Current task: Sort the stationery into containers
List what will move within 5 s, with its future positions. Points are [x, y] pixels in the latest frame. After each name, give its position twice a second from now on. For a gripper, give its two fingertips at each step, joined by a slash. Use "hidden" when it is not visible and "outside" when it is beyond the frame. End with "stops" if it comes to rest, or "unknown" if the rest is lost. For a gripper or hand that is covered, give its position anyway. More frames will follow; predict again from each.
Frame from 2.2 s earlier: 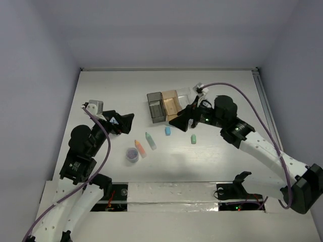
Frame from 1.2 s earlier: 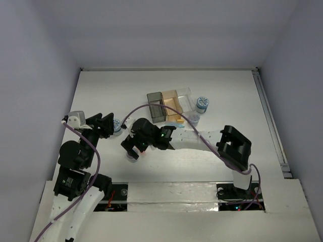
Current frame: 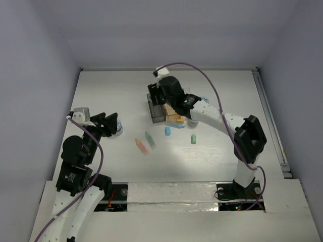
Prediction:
blue-and-white lidded jar: [116, 128] [116, 128] [116, 128] [116, 128] [116, 128] [119, 123] [137, 106] [158, 94] [156, 102] stops
robot's left gripper: [106, 113]/[116, 113] [108, 112]/[119, 112] [109, 112]/[120, 112] [90, 115]/[110, 110] [87, 116]/[107, 110] [89, 116]/[109, 110] [93, 114]/[113, 110] [95, 113]/[115, 110] stops
robot's right gripper: [150, 97]/[160, 92] [164, 92]/[174, 89] [162, 93]/[177, 89] [118, 125]/[128, 112] [111, 132]/[120, 119] [111, 127]/[118, 119] [140, 95]/[150, 91] [153, 93]/[162, 90] [151, 99]/[164, 95] [176, 86]/[192, 86] [196, 96]/[211, 99]

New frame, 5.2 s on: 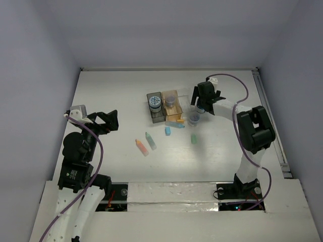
blue-and-white lidded jar: [202, 105] [202, 97] [163, 108] [158, 109] stops
clear tub of paper clips: [193, 119] [193, 119] [193, 119] [193, 119] [193, 119] [193, 119] hidden hidden [174, 104] [172, 108] [172, 109]
robot's right gripper: [196, 101]/[211, 104] [200, 95]/[211, 96] [152, 105]/[163, 101] [152, 107]/[163, 103] [154, 104]/[170, 99] [183, 115]/[200, 114] [188, 118]/[203, 118] [192, 111]/[203, 111] [171, 102]/[181, 101] [167, 103]/[179, 101] [159, 110]/[163, 108]

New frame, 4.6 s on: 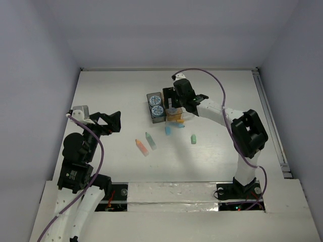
green highlighter: [151, 141] [151, 141] [151, 140] [151, 137] [154, 110] [154, 118] [151, 118] [149, 118] [148, 120] [146, 124] [147, 125]
robot's left gripper: [100, 112]/[120, 111] [100, 112]/[120, 111] [101, 112]/[120, 111] [107, 112]/[124, 112] [131, 128]/[140, 128] [149, 130]/[157, 130] [150, 125]/[157, 125] [152, 124]/[154, 124] [149, 126]/[151, 126] [148, 130]/[150, 130] [148, 131]/[150, 131]
robot's right gripper: [165, 103]/[179, 100] [151, 118]/[155, 116] [148, 139]/[155, 134] [149, 134]/[152, 133] [152, 107]/[155, 105] [151, 113]/[154, 112] [149, 115]/[152, 114] [148, 116]/[151, 115] [153, 118]/[165, 115] [190, 137]/[199, 137] [188, 141]/[199, 140]

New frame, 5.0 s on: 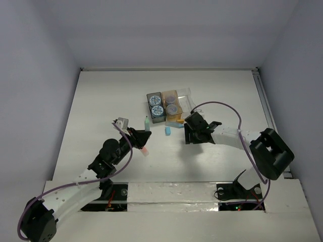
green highlighter cap: hidden [193, 139] [191, 142] hidden hidden hidden hidden hidden hidden [188, 134] hidden
robot's right gripper: [188, 141]/[199, 140] [182, 138]/[192, 136] [175, 144]/[184, 139] [175, 149]/[189, 146] [177, 143]/[191, 141] [179, 141]/[194, 139] [180, 133]/[194, 132] [181, 132]/[195, 131] [187, 132]/[191, 132] [185, 128]/[189, 128] [160, 100]/[163, 100]

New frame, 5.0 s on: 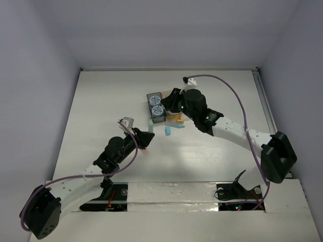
green highlighter: [151, 128] [150, 127] [150, 127] [149, 126] [148, 125] [147, 125] [148, 125] [149, 125] [151, 123] [152, 121] [153, 120]
robot's right gripper: [162, 100]/[165, 100] [147, 106]/[150, 105] [146, 107]/[149, 107] [145, 108]/[149, 108] [143, 110]/[147, 110] [142, 112]/[146, 111] [144, 115]/[148, 114] [146, 115]/[150, 114] [148, 115]/[152, 114] stops

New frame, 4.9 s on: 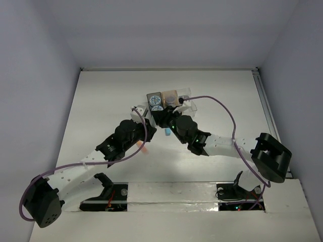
green highlighter: [153, 120] [154, 120] [168, 112] [179, 104] [186, 99] hidden hidden hidden [186, 105] stops
green highlighter cap: hidden hidden [167, 103] hidden hidden hidden hidden hidden [184, 100] stops
blue highlighter: hidden hidden [175, 125] [175, 125] [175, 125] [175, 125] hidden hidden [174, 127] [169, 135] [165, 141]
robot's left gripper: [153, 126]/[155, 127] [154, 126]/[156, 127] [150, 114]/[160, 117] [143, 122]/[155, 125] [139, 124]/[152, 127] [140, 126]/[152, 127] [141, 126]/[152, 127] [142, 126]/[152, 127] stops
robot's right gripper: [151, 114]/[154, 114] [153, 114]/[156, 114] [167, 96]/[170, 96] [186, 87]/[190, 87] [181, 91]/[187, 90] [181, 99]/[182, 99] [170, 129]/[181, 126] [165, 128]/[177, 123] [162, 127]/[175, 121] [160, 133]/[170, 128] [157, 142]/[166, 135]

